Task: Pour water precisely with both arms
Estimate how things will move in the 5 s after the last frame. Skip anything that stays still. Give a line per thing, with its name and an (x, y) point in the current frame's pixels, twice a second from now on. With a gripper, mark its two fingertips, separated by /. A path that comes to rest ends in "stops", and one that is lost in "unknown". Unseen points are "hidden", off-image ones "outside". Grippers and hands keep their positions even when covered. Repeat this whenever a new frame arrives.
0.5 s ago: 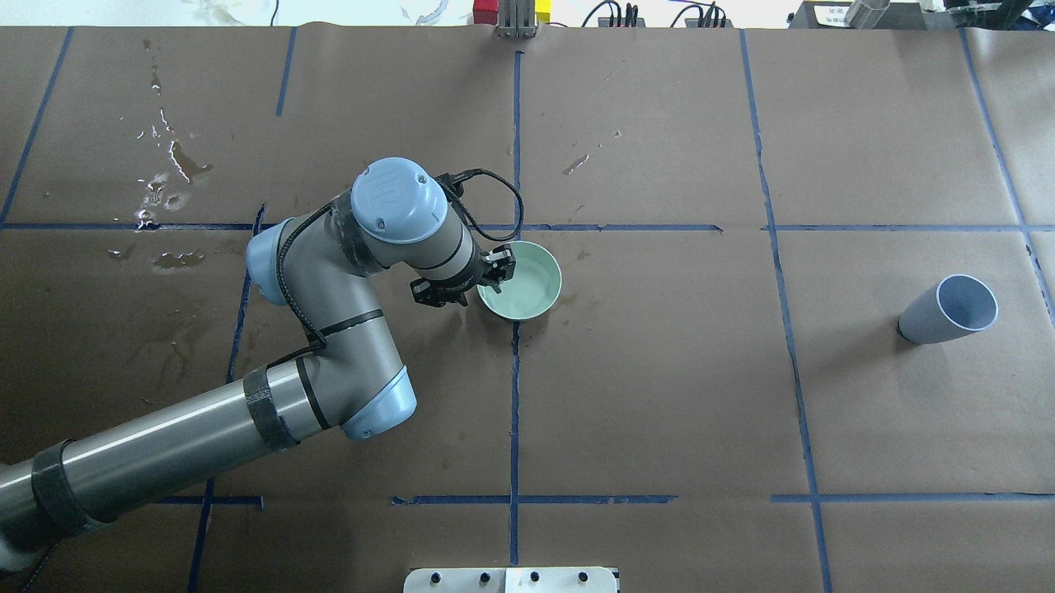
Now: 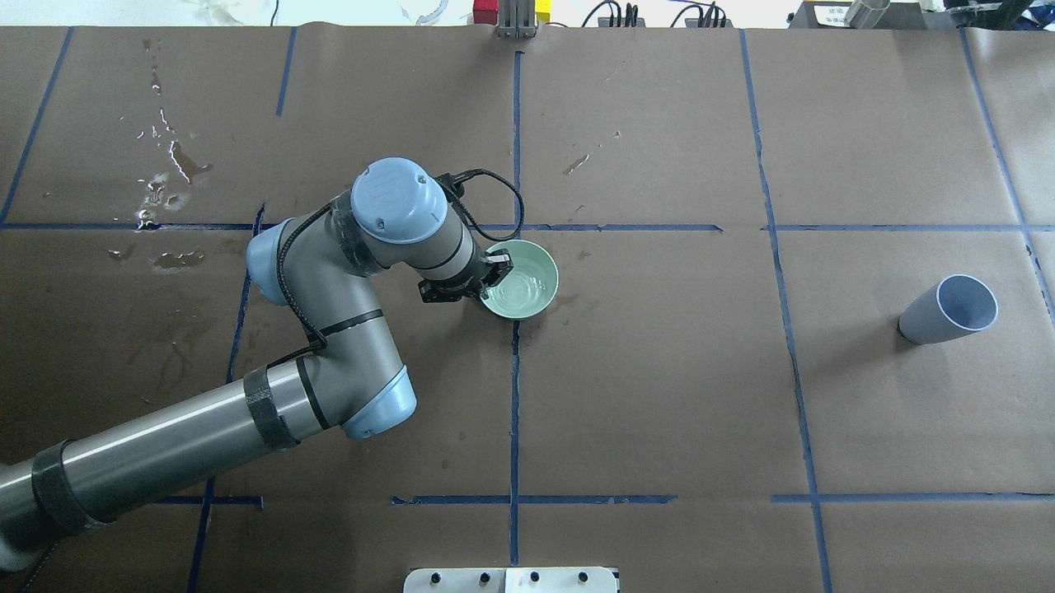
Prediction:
pale green bowl: (518, 278) (438, 281) (358, 283) (255, 287) (131, 298) (94, 315) (87, 321) (81, 327) stops
robot's left gripper: (476, 295)/(485, 292) (465, 284)/(466, 283) (368, 285)/(369, 284) (215, 291)/(217, 290) (89, 298)/(90, 298) (62, 314)/(63, 314) (52, 322)/(53, 323) (35, 319)/(59, 322) outside outside outside

